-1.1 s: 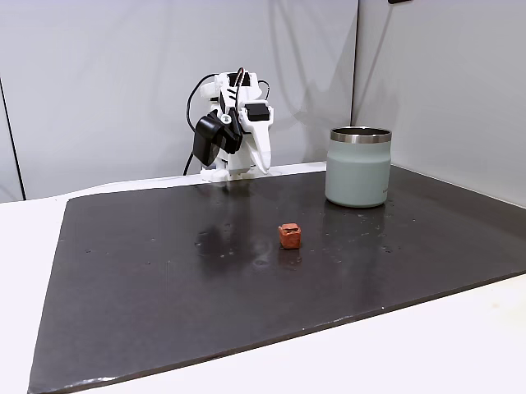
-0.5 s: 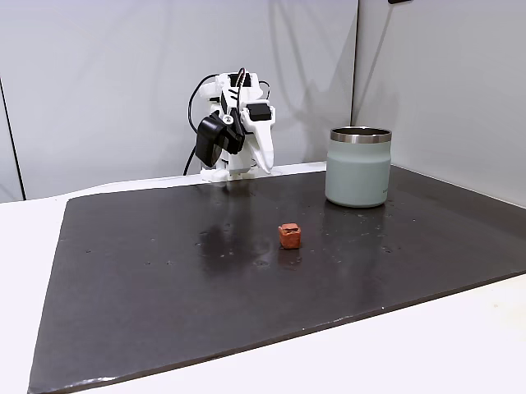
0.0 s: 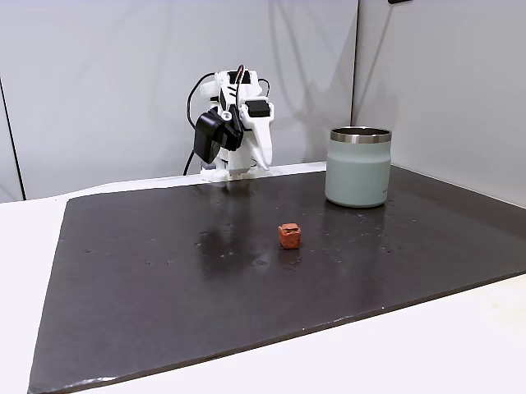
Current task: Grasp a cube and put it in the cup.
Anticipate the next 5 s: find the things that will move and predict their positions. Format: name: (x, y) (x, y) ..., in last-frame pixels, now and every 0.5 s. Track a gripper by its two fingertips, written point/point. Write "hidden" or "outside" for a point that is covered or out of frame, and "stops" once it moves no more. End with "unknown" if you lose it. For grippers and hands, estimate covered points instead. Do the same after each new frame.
white robot gripper: (268, 168)/(265, 169) (274, 154)/(271, 154) (288, 146)/(285, 146) (289, 159)/(287, 158) (291, 172)/(289, 171) (283, 187)/(282, 185) (285, 192)/(280, 194) (287, 216)/(281, 214) (289, 238)/(283, 232) (292, 248)/(285, 239) (292, 243)/(287, 238)

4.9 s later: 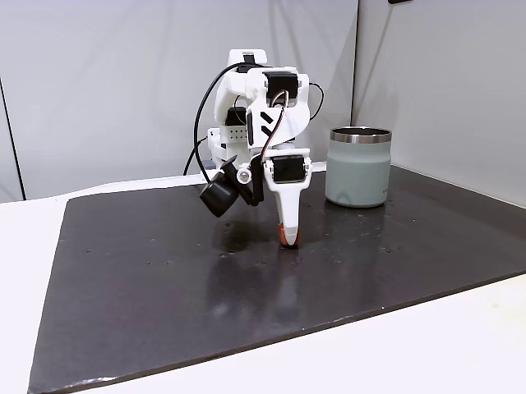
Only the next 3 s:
small red-orange cube: (288, 234) (292, 230) (303, 148) (302, 100) (340, 105) (349, 116) (356, 126)
white robot gripper: (291, 244)/(286, 239) (294, 240)/(289, 235) (307, 154)/(300, 153) (308, 102)/(299, 104) (350, 106)/(334, 110) (359, 112)/(340, 116) (367, 117)/(344, 121)

